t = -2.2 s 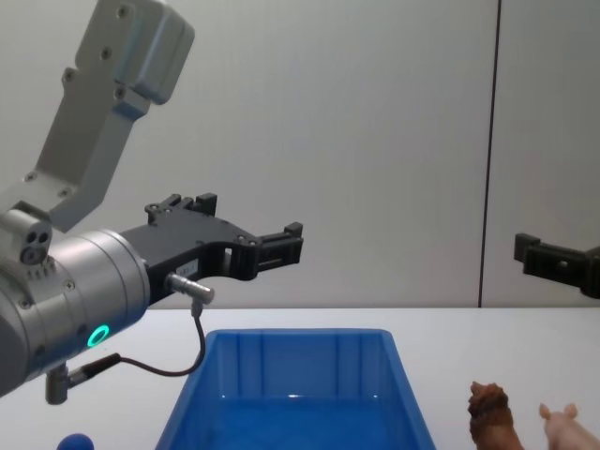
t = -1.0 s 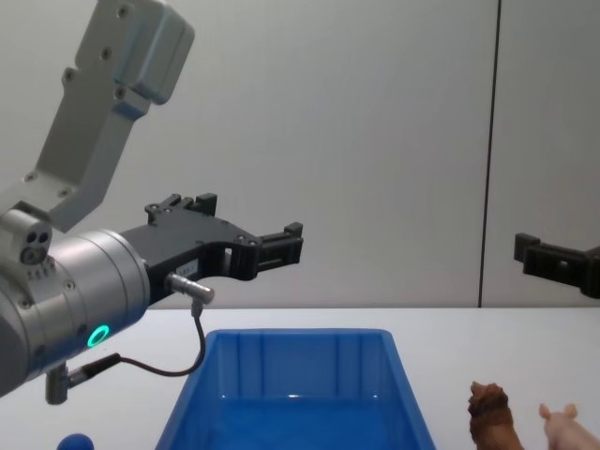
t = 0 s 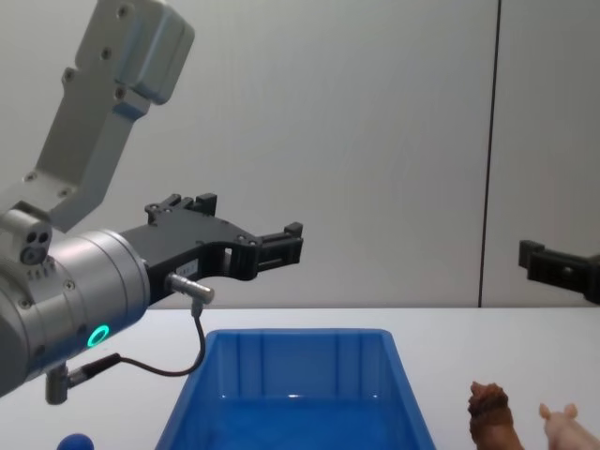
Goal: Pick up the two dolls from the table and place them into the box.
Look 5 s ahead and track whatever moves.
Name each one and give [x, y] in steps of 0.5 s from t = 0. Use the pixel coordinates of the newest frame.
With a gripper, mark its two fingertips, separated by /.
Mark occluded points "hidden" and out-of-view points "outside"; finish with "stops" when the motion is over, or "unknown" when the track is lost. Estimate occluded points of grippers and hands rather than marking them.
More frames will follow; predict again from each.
pink toy pig: [570, 434] [570, 434] [570, 434] [570, 434] [570, 434] [569, 434] [569, 420] [551, 371] [473, 340] [394, 309] [350, 397]
robot's right gripper: [522, 255]/outside [544, 289]/outside [556, 355]/outside [560, 420]/outside outside outside outside [558, 395]/[592, 386] [495, 327]/[526, 317] [398, 316]/[427, 306] [318, 357]/[358, 341]

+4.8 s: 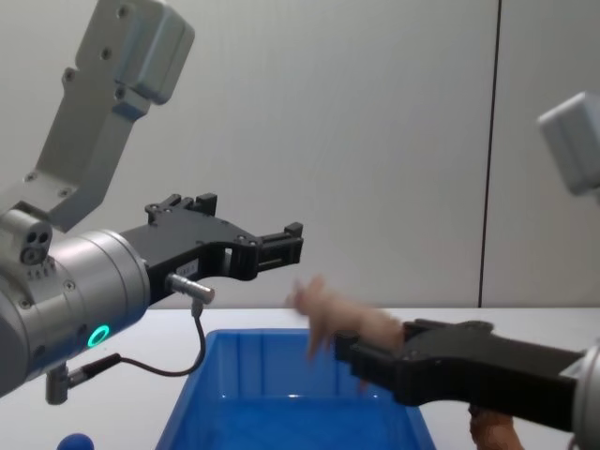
pink toy pig: [350, 325] [352, 436] [359, 445] stops
brown toy lion: [493, 422] [493, 422] [493, 422] [493, 422] [493, 422] [493, 422] [493, 422] [493, 422] [482, 394] [463, 346] [443, 299]
robot's right gripper: [343, 343]/[371, 332] [298, 364]/[358, 340] [324, 347]/[399, 320] [395, 349]/[477, 323] [459, 377]/[547, 353] [482, 414]/[573, 394] outside/[561, 434] outside outside [501, 398]/[528, 392] [456, 328]/[482, 323]

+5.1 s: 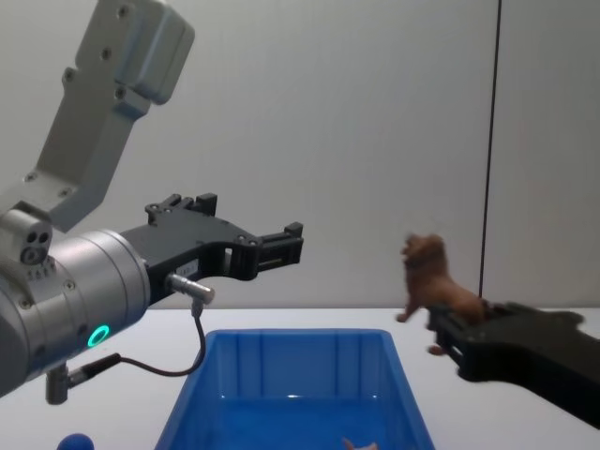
brown toy lion: [440, 290] [376, 340] [313, 391] [288, 412] stops
robot's left gripper: [210, 206]/[290, 235] [210, 206]/[290, 235] [210, 206]/[290, 235] [210, 206]/[290, 235] [210, 206]/[290, 235] [209, 206]/[289, 236] [164, 224]/[245, 250] [85, 269]/[170, 291] [45, 330]/[131, 350] [35, 381]/[120, 401] [35, 417]/[116, 435]
robot's right gripper: [442, 318]/[468, 313] [354, 315]/[381, 311] [317, 325]/[378, 316] [369, 313]/[451, 299] [457, 319]/[548, 306] [500, 324]/[597, 313] [513, 325]/outside [517, 326]/outside stops

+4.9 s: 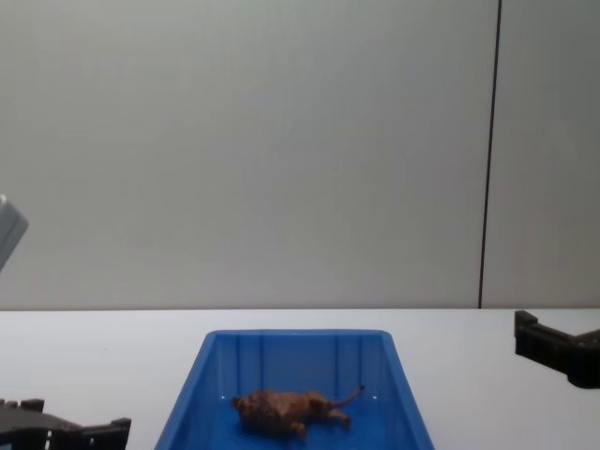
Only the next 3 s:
round blue doll: hidden [71, 444] [87, 410] [107, 368] [127, 325] [209, 374] [290, 423]
robot's left gripper: [35, 410]/[118, 429] [43, 442]/outside outside [76, 391]/[96, 395] [131, 301]/[144, 305] [200, 258]/[210, 262] [269, 241]/[307, 255]

